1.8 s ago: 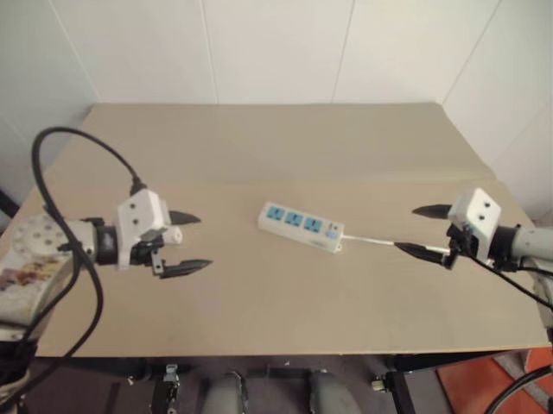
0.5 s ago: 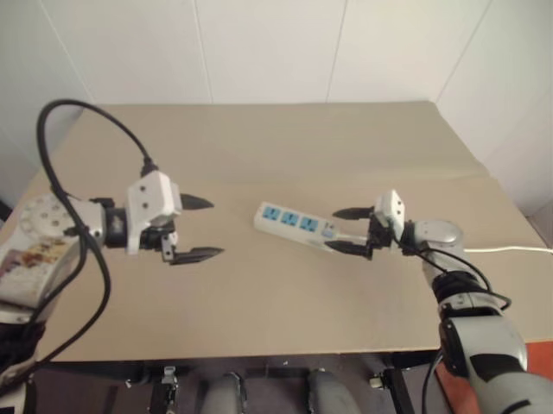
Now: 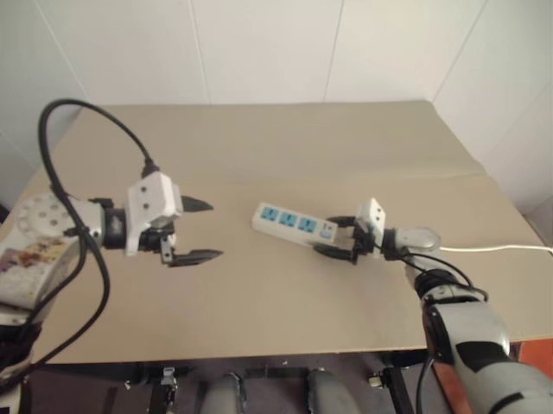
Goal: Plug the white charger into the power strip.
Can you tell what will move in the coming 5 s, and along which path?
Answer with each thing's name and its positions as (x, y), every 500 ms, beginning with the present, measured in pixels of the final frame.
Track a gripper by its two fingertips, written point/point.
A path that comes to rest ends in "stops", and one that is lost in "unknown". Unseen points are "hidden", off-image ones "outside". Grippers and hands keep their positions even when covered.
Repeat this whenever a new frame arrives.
white power strip with blue sockets: (294, 227) (293, 229) (279, 258) (267, 278) (265, 279) (267, 279) stops
white charger: hidden hidden (156, 237) (154, 238) (153, 239) (154, 239) (156, 239) (159, 237) (176, 228) (248, 205) (261, 230)
left gripper: (213, 208)/(224, 253) (213, 205)/(224, 250) (194, 193)/(197, 235) (166, 200)/(158, 235) (161, 219)/(146, 248) (164, 227)/(151, 254) (165, 229)/(153, 255) (164, 229)/(160, 247) (181, 222)/(178, 237) (255, 197)/(262, 204) (267, 222)/(273, 231)
right gripper: (324, 220)/(312, 248) (323, 223)/(311, 249) (309, 242)/(302, 274) (296, 255)/(295, 292) (294, 256)/(293, 292) (294, 257)/(294, 293) (295, 257)/(294, 293) stops

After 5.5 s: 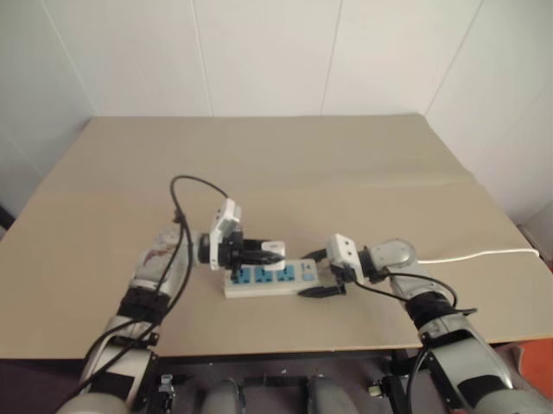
white charger: (273, 255) (280, 259) (284, 263) (286, 265) (286, 267) (288, 272) (289, 275) (288, 276) (287, 275) (290, 277) (292, 278)
left gripper: (280, 247)/(285, 258) (287, 250)/(292, 261) (290, 254)/(296, 266) (291, 256)/(297, 269) (292, 257)/(297, 273) (294, 262)/(299, 278) (295, 265)/(300, 281) (292, 261)/(294, 289) (253, 254)/(249, 292) (188, 254)/(185, 295) (161, 251)/(162, 294)
right gripper: (300, 260)/(297, 294) (301, 260)/(298, 294) (301, 260)/(298, 295) (301, 260)/(298, 295) (301, 260)/(297, 295) (302, 262)/(299, 297) (302, 264)/(299, 298) (301, 264)/(297, 299) (299, 263)/(297, 299) (322, 263)/(325, 300) (363, 258)/(366, 297)

